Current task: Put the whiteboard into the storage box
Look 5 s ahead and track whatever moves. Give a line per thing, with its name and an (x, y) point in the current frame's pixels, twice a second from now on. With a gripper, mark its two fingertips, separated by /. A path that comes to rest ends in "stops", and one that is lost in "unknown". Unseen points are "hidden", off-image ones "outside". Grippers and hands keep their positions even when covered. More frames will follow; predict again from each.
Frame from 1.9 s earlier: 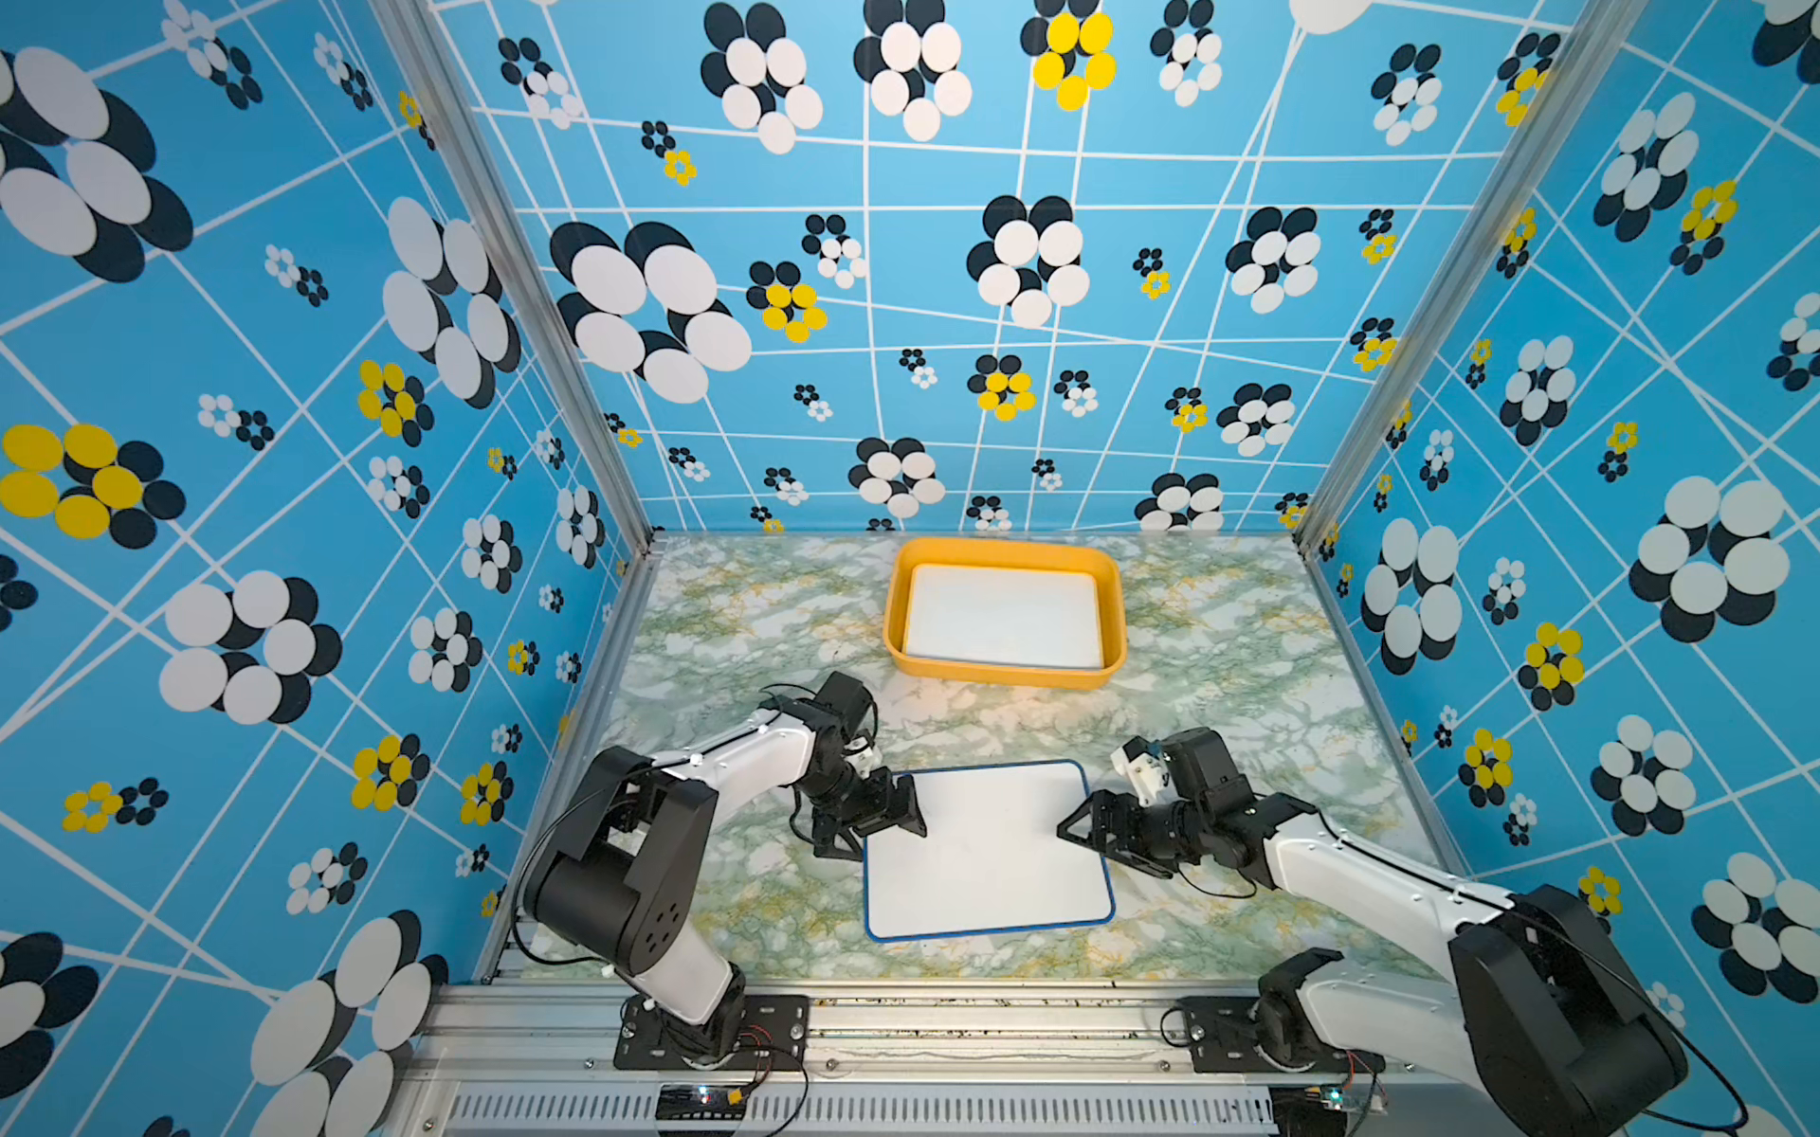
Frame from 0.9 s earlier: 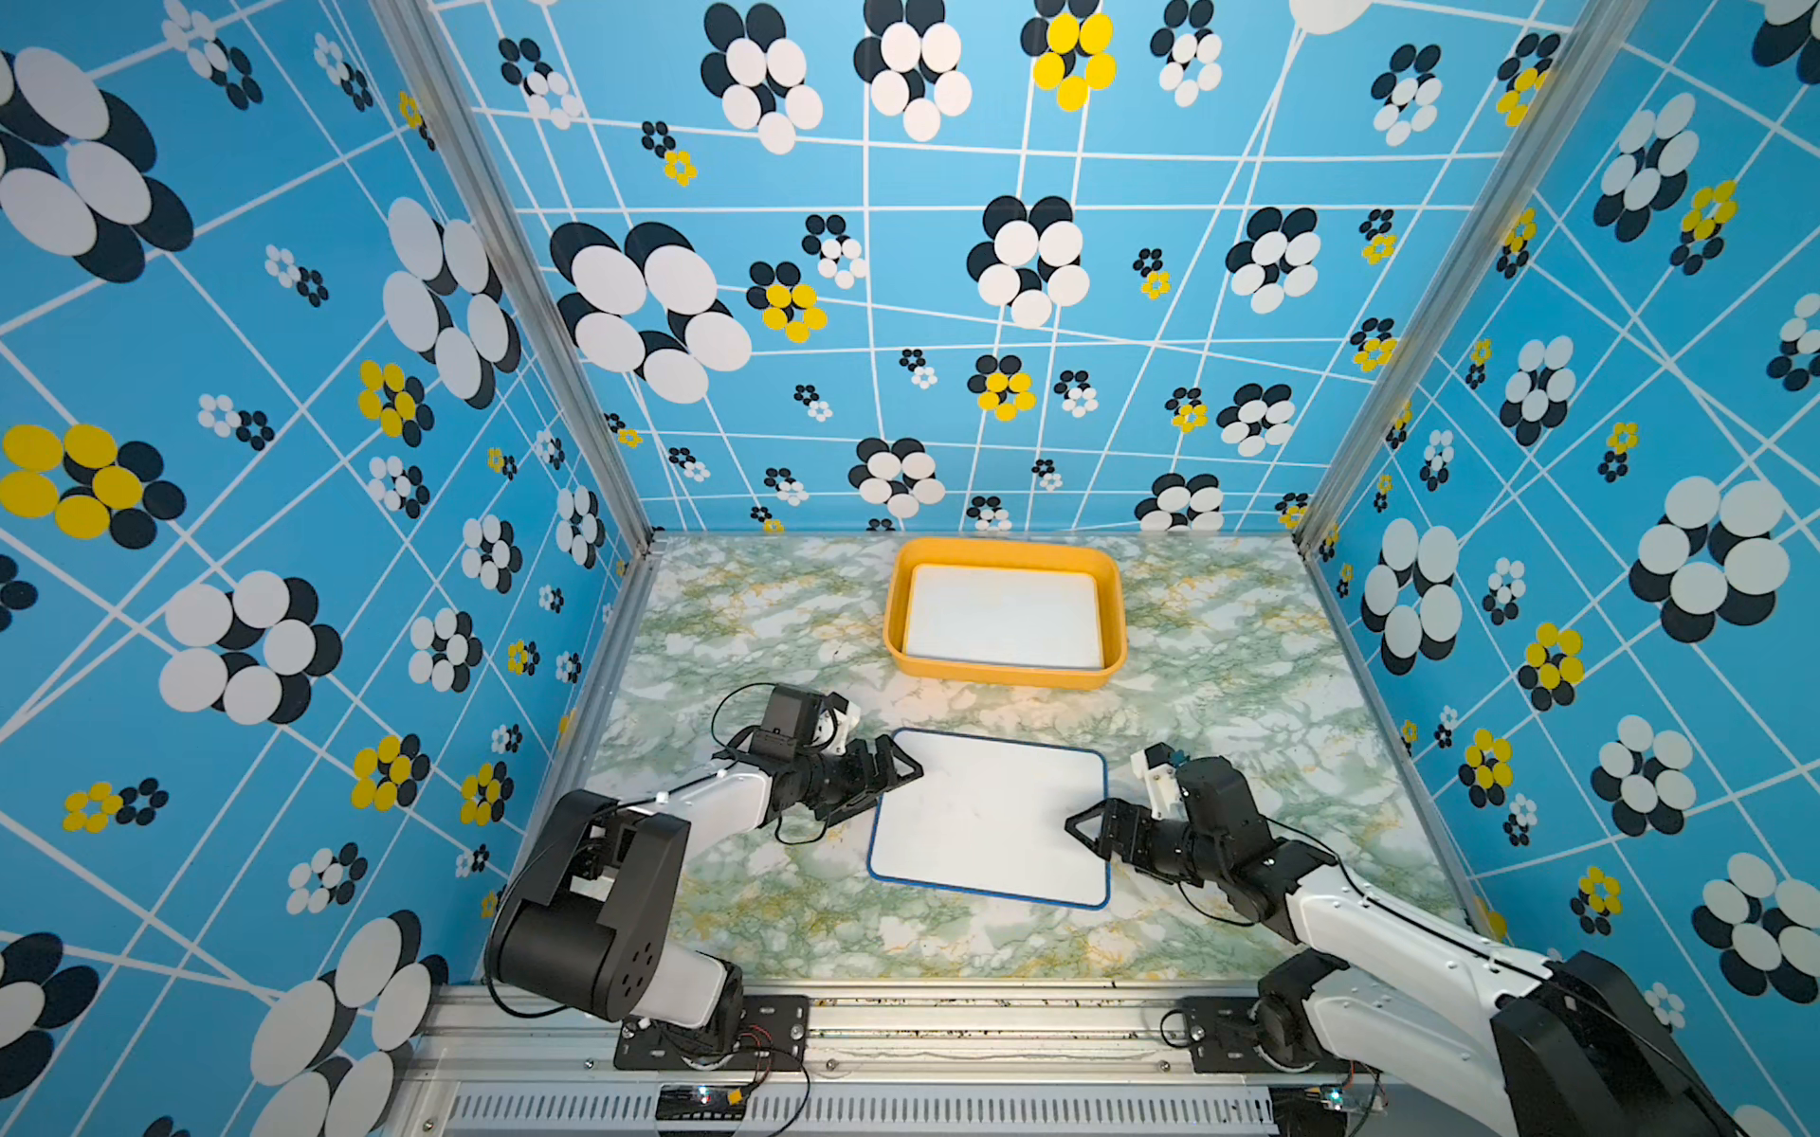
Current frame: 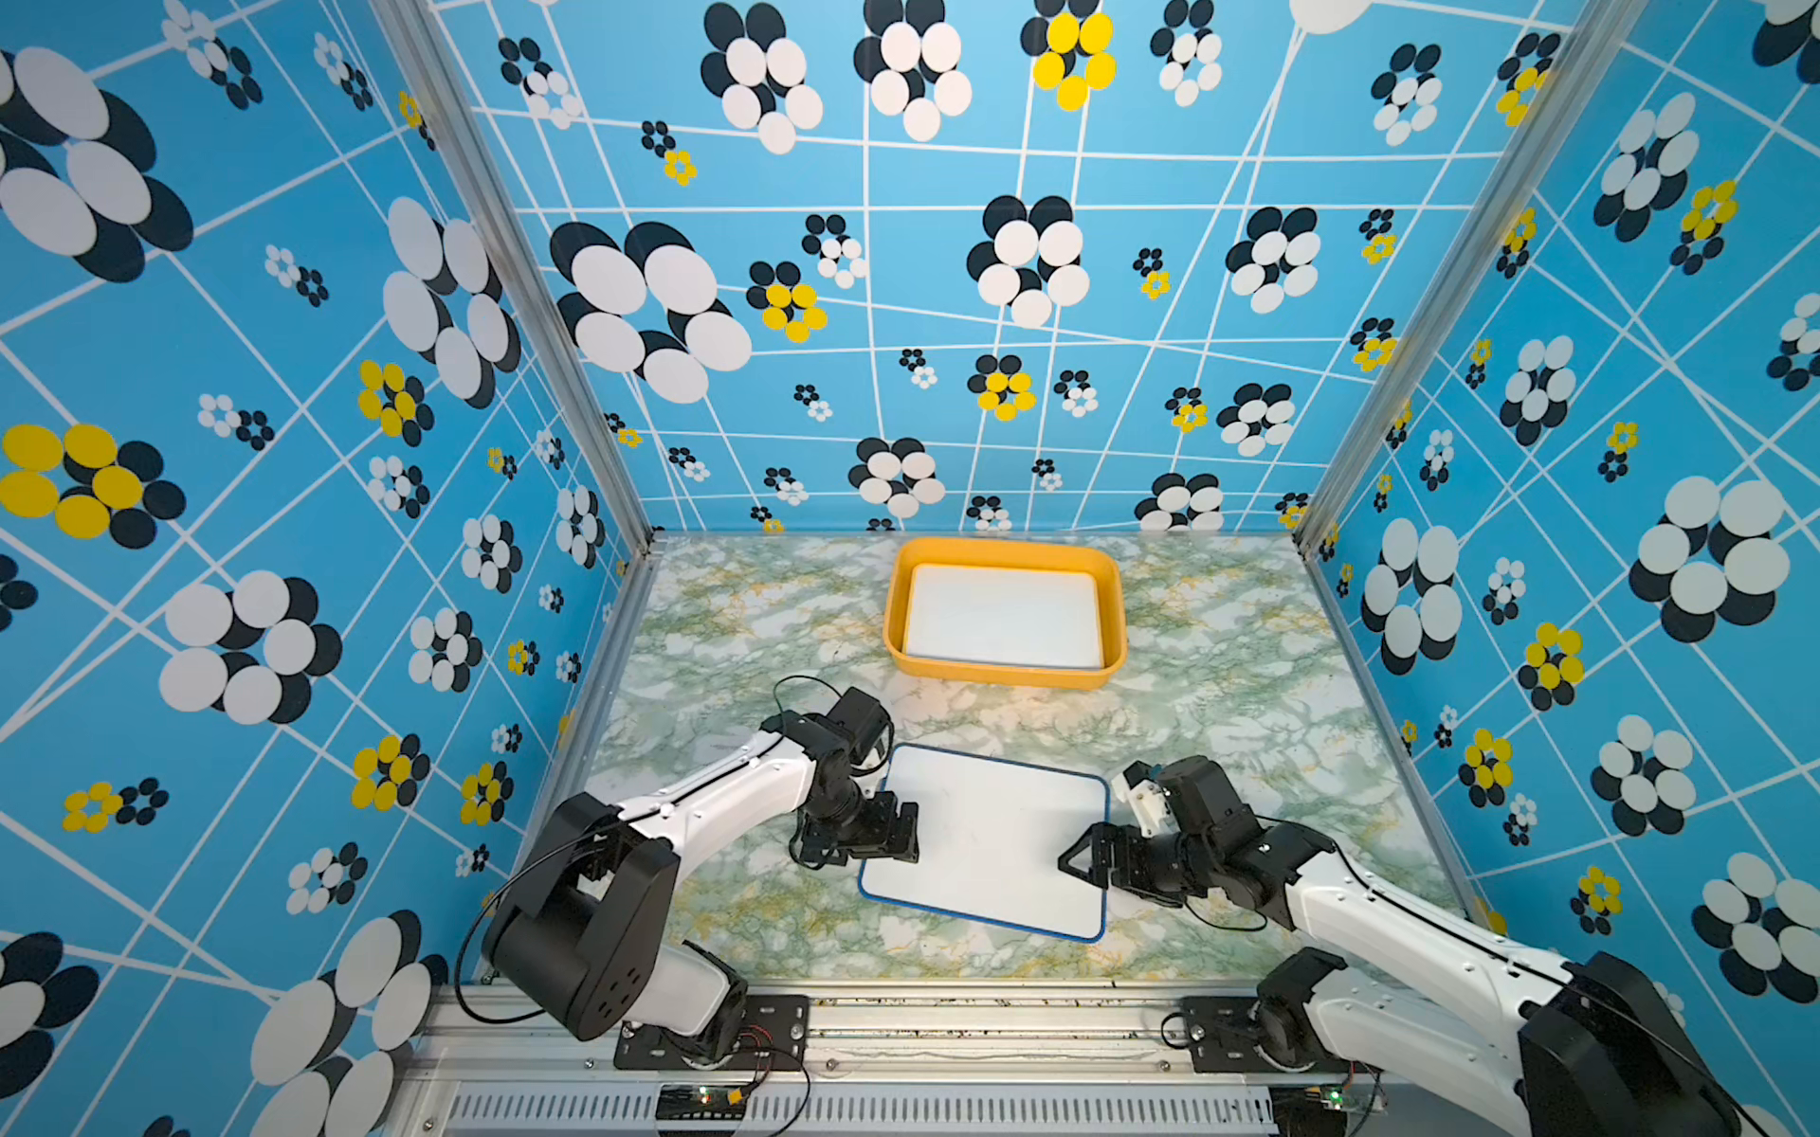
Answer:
blue-framed whiteboard: (987, 841) (985, 835) (1001, 810) (1022, 803) (1011, 815) (998, 823) (995, 817) (1025, 801) (1020, 806) (1013, 810) (992, 799)
robot's left gripper: (848, 861)/(915, 859) (864, 866)/(933, 863) (891, 870)/(945, 838) (922, 861)/(956, 822) (909, 864)/(965, 839) (858, 857)/(927, 854) (881, 859)/(948, 846) (931, 857)/(973, 824) (921, 860)/(959, 824) (918, 866)/(939, 846) (931, 819)/(942, 810)
robot's right gripper: (1062, 866)/(1114, 881) (1056, 863)/(1107, 878) (1064, 817)/(1117, 833) (1081, 804)/(1139, 820) (1078, 822)/(1137, 838) (1069, 853)/(1127, 869) (1058, 835)/(1113, 851) (1082, 790)/(1142, 805) (1076, 796)/(1136, 812) (1072, 798)/(1129, 814) (1042, 843)/(1092, 856)

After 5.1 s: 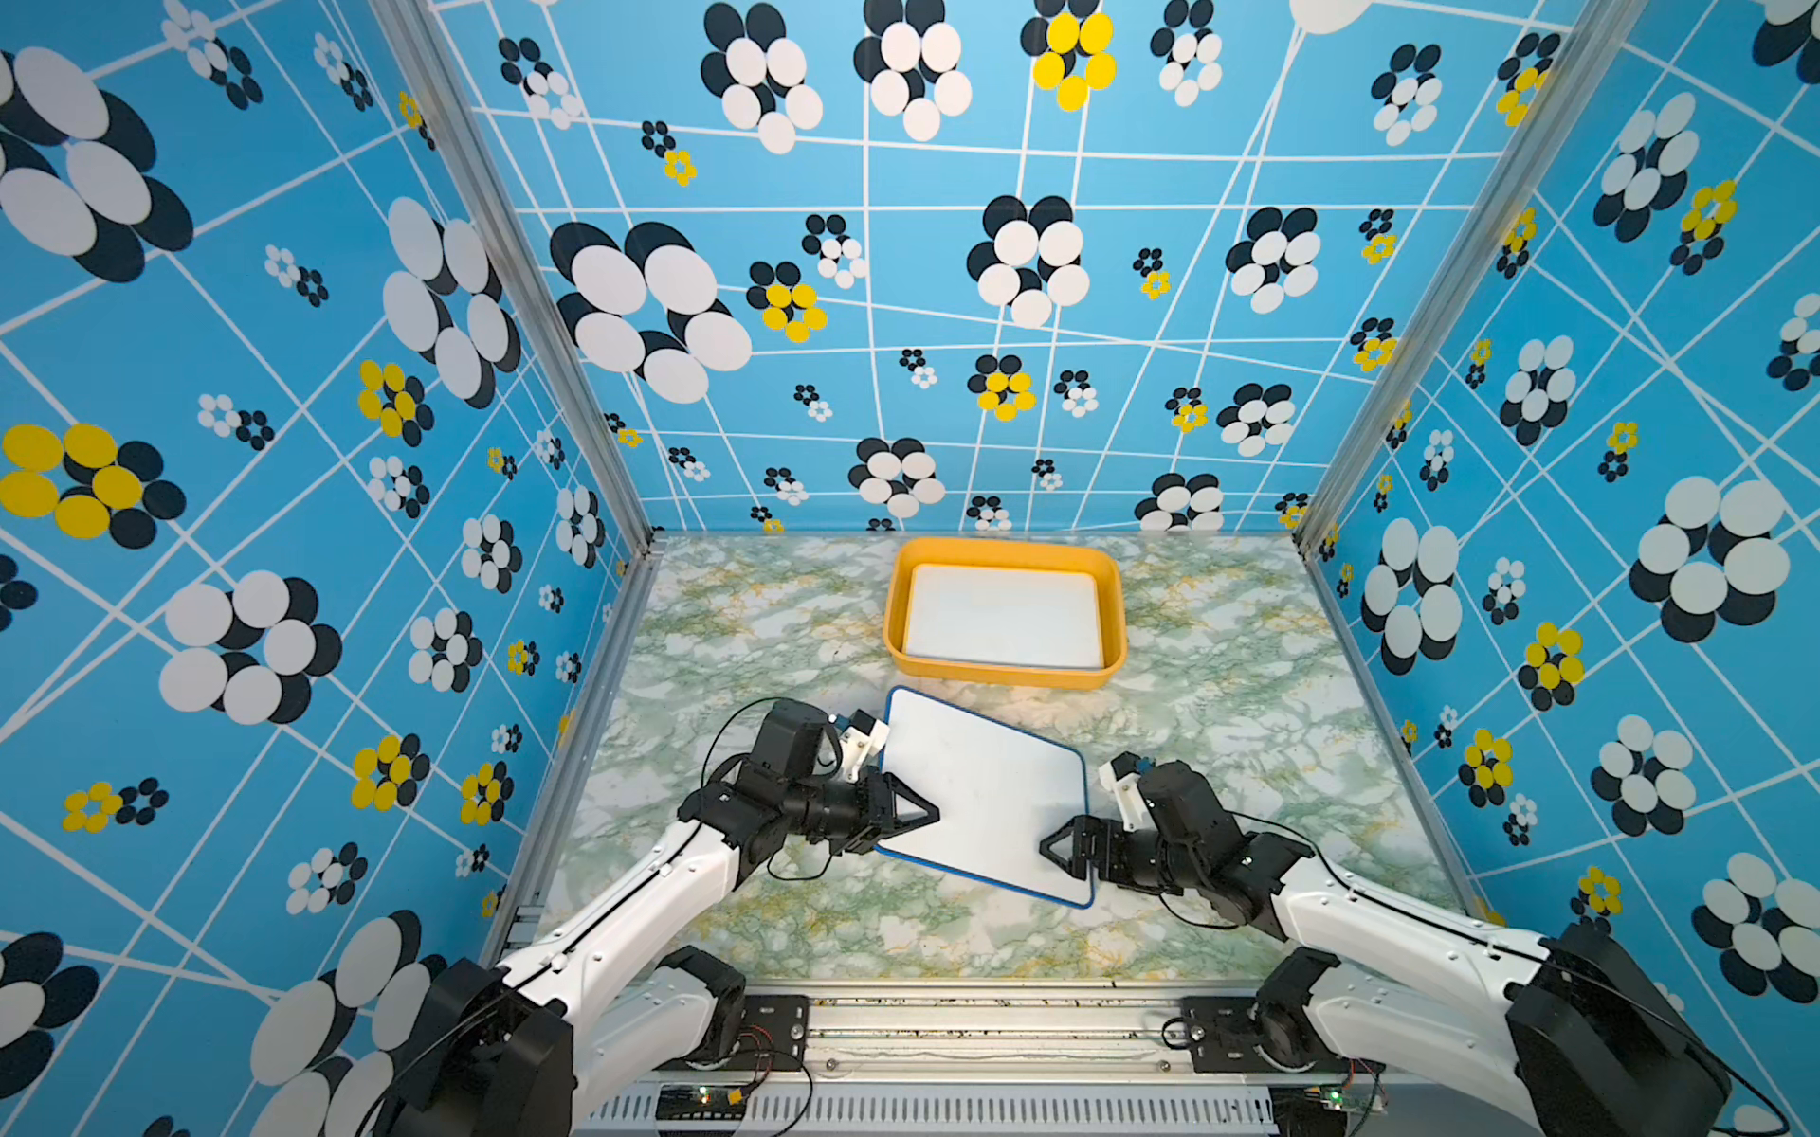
blue-framed whiteboard: (987, 796) (984, 793) (987, 799) (980, 737) (974, 629) (987, 574) (1007, 592) (1007, 601) (1004, 608) (1004, 619) (1004, 637)
robot's left gripper: (924, 823)/(938, 813) (908, 821)/(915, 816) (909, 826)/(910, 825) (900, 794)/(903, 793) (901, 654)/(903, 653) (928, 587)/(930, 585) (944, 599)/(945, 597) (934, 616)/(943, 608) (918, 630)/(939, 612) (893, 634)/(923, 617) (847, 667)/(884, 646)
robot's right gripper: (1043, 849)/(1094, 862) (1051, 856)/(1102, 869) (1061, 856)/(1115, 870) (1095, 782)/(1157, 796) (1132, 717)/(1197, 737) (1139, 676)/(1202, 700) (1120, 652)/(1176, 676) (1108, 632)/(1147, 654) (1106, 632)/(1125, 643) (1110, 645)/(1116, 647) (1117, 659)/(1122, 660)

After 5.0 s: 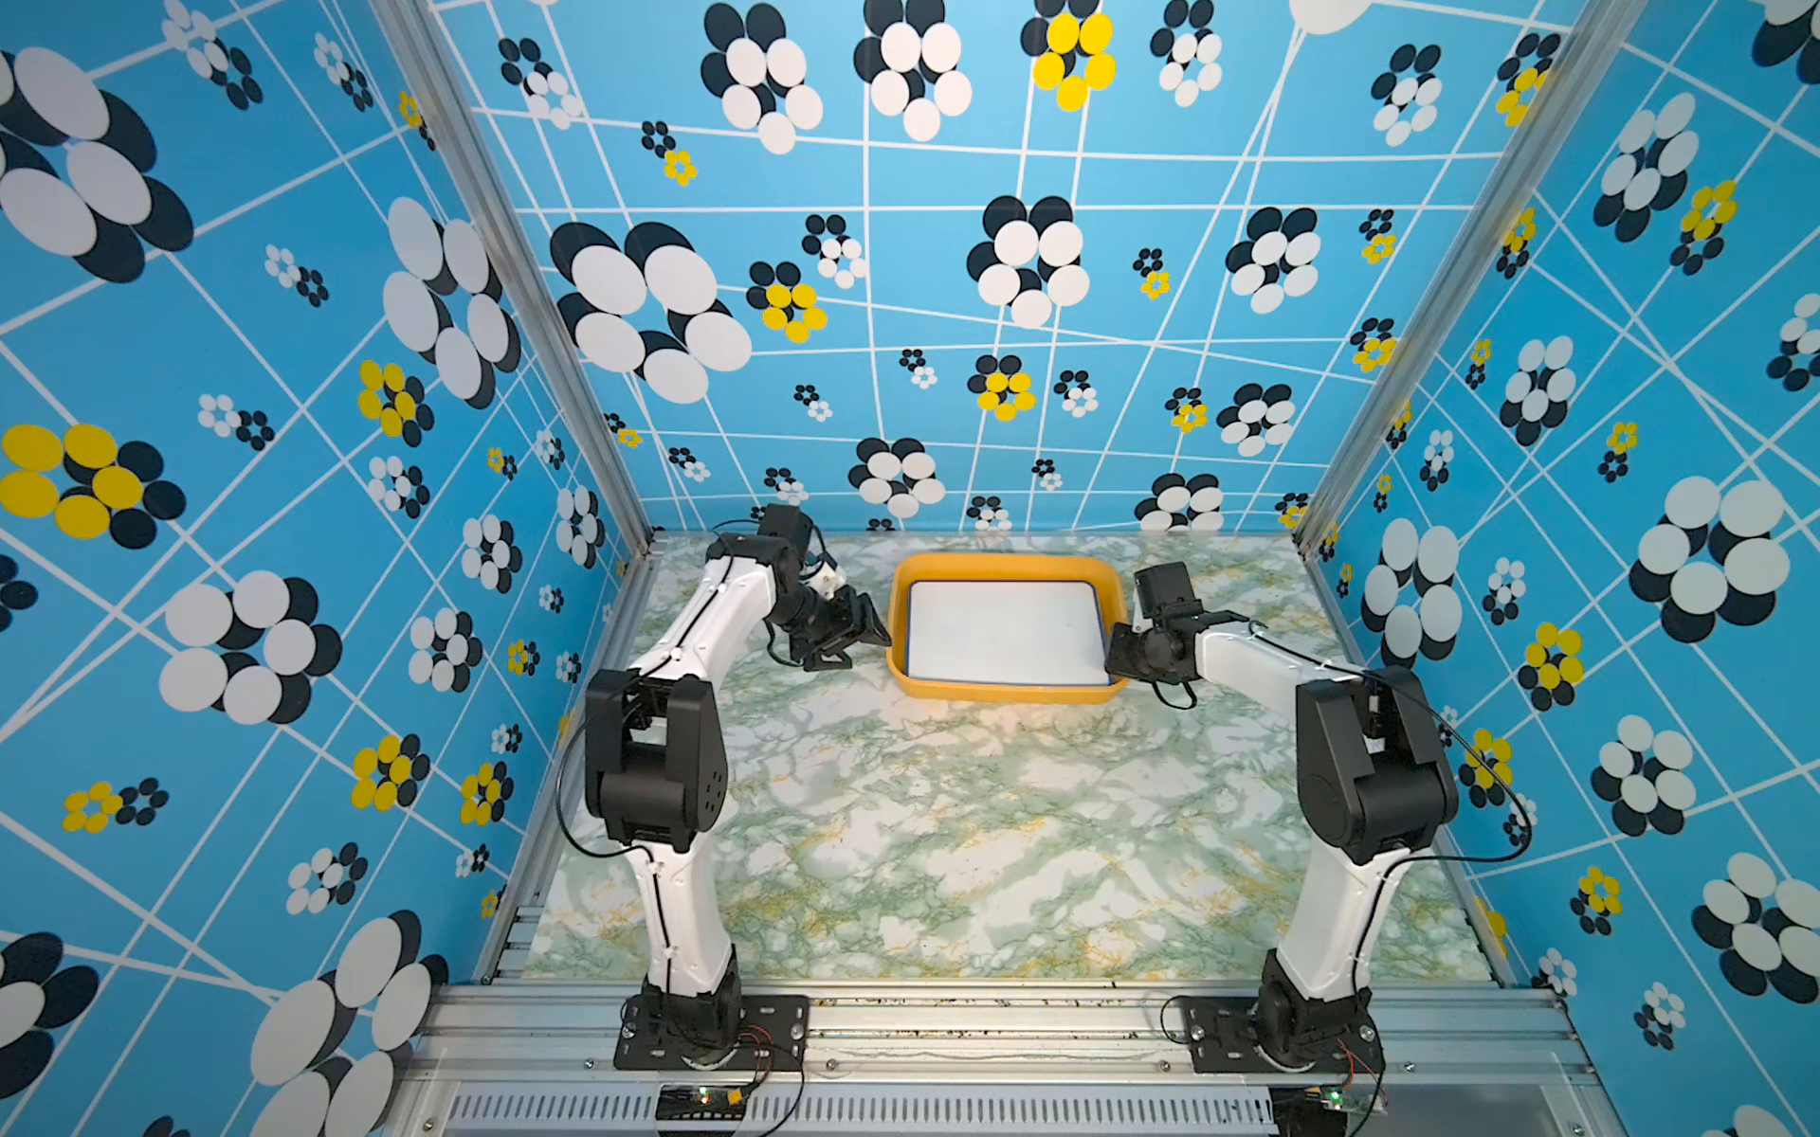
blue-framed whiteboard: (1004, 634) (1004, 679) stops
yellow storage box: (1010, 625) (1007, 674) stops
robot's left gripper: (852, 662)/(888, 642) (812, 720)/(851, 697) (769, 726)/(821, 706) (687, 748)/(757, 719) (653, 750)/(726, 720) (687, 707)/(757, 691) (719, 692)/(788, 689) (728, 683)/(797, 685) stops
robot's right gripper: (1116, 658)/(1122, 659) (1122, 704)/(1127, 705) (1116, 690)/(1169, 699) (1176, 689)/(1254, 697) (1204, 692)/(1281, 705) stops

